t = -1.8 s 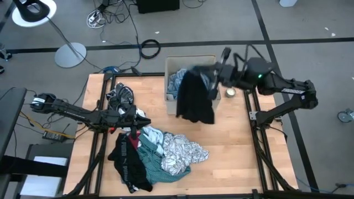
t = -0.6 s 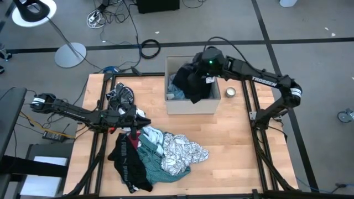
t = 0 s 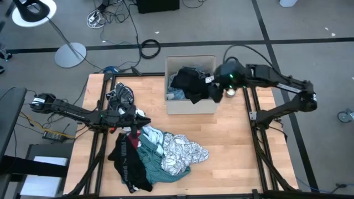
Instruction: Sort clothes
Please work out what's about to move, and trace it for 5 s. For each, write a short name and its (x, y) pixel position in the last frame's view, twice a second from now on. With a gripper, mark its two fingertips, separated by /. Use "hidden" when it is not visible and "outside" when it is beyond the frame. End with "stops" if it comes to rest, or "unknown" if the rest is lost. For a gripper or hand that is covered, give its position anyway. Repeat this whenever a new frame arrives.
dark grey boxer briefs: (121, 99) (121, 99) (121, 99) (121, 99) (121, 99) (121, 99) (121, 99) (121, 99) (123, 99) (132, 94) (145, 84)
white sock: (130, 119) (130, 119) (130, 119) (130, 119) (130, 119) (130, 119) (130, 119) (130, 119) (132, 120) (137, 118) (144, 115)
robot's left gripper: (151, 119)/(151, 121) (148, 111)/(149, 112) (126, 103)/(127, 105) (120, 105)/(122, 105) (118, 104)/(120, 105) (118, 104)/(120, 105) (123, 102)/(124, 103) (116, 107)/(119, 108) (119, 113)/(119, 113) (128, 93)/(128, 93) (145, 72)/(145, 72)
robot's right gripper: (208, 89)/(212, 83) (206, 115)/(210, 109) (199, 123)/(201, 117) stops

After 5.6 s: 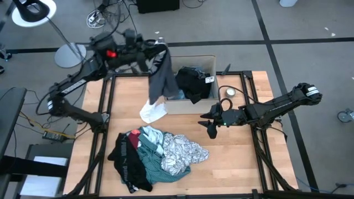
dark grey boxer briefs: (162, 73) (187, 73) (193, 82) (194, 86) stops
robot's left gripper: (164, 45)/(164, 45) (185, 33)/(185, 33) (190, 67)/(190, 67) (190, 90)/(191, 91) (191, 87)/(193, 88) (178, 68)/(180, 72) (150, 82)/(151, 86) (134, 100)/(135, 103) (136, 107)/(137, 109) (138, 110)/(139, 113) (138, 111)/(139, 113)
robot's right gripper: (199, 123)/(201, 117) (199, 123)/(201, 117) (199, 123)/(201, 117) (199, 123)/(201, 117) (199, 123)/(201, 117) (200, 123)/(202, 117) (199, 124)/(200, 119) (190, 137)/(190, 131) (187, 150)/(187, 144) (188, 150)/(188, 145) (189, 137)/(189, 137)

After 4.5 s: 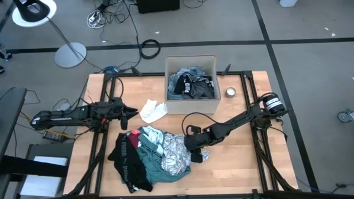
white patterned shorts: (181, 153) (183, 151) (180, 129) (181, 85) (198, 57) (197, 59) (192, 69) (187, 80) (184, 86) stops
robot's right gripper: (188, 150)/(188, 145) (189, 137)/(189, 137) (181, 109)/(181, 109) (188, 49)/(188, 49) outside (185, 17)/(185, 17) (183, 57)/(183, 57) (178, 81)/(180, 79) (177, 85)/(181, 81) (191, 68)/(196, 63) (196, 91)/(199, 82)

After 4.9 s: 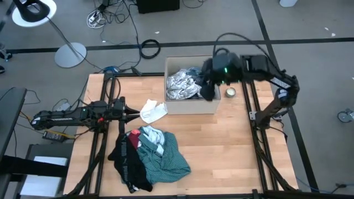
white sock: (153, 112) (153, 112) (153, 112) (153, 111) (153, 111) (154, 111) (157, 91) (175, 67) (186, 66) (183, 73) (180, 80)
robot's left gripper: (140, 113)/(140, 116) (140, 113)/(140, 116) (142, 112)/(143, 115) (143, 109)/(145, 111) (148, 110)/(149, 112) (150, 108)/(150, 108) (157, 87)/(157, 87) (178, 58)/(178, 58) (189, 62)/(189, 62) (186, 79)/(187, 80) (178, 77)/(180, 81)
robot's right gripper: (196, 84)/(199, 76) (197, 118)/(199, 110) (193, 132)/(195, 125) (191, 134)/(193, 129) stops

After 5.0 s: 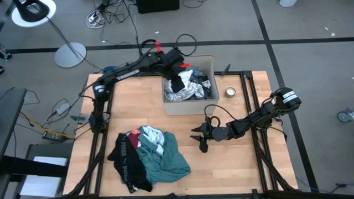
black Puma boxer briefs: (129, 164) (129, 164) (129, 164) (129, 164) (129, 164) (129, 164) (129, 164) (129, 164) (134, 150) (145, 125) (166, 92)
robot's left gripper: (178, 77)/(180, 81) (168, 82)/(169, 88) (147, 110)/(149, 115) (125, 126)/(128, 129) (121, 138)/(125, 140) (120, 140)/(124, 141) (123, 141)/(126, 142) (128, 143)/(128, 143) (137, 131)/(137, 131) (143, 101)/(143, 101) (157, 55)/(157, 55)

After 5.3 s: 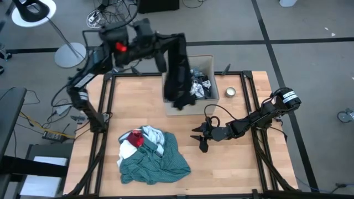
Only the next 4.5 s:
black Puma boxer briefs: (178, 75) (192, 78) (195, 82) stops
robot's left gripper: (177, 37)/(177, 37) (191, 55)/(191, 56) (201, 76)/(201, 76) (192, 84)/(194, 87) (192, 78)/(194, 82) (183, 79)/(184, 85) (158, 94)/(159, 100) (143, 113)/(143, 119) (140, 118)/(139, 123) (140, 119)/(140, 124)
robot's right gripper: (191, 136)/(192, 131) (191, 136)/(193, 131) (191, 136)/(192, 131) (191, 136)/(193, 131) (191, 136)/(192, 131) (191, 138)/(192, 132) (191, 139)/(192, 133) (186, 140)/(187, 135) (177, 137)/(177, 130) (179, 144)/(180, 137)

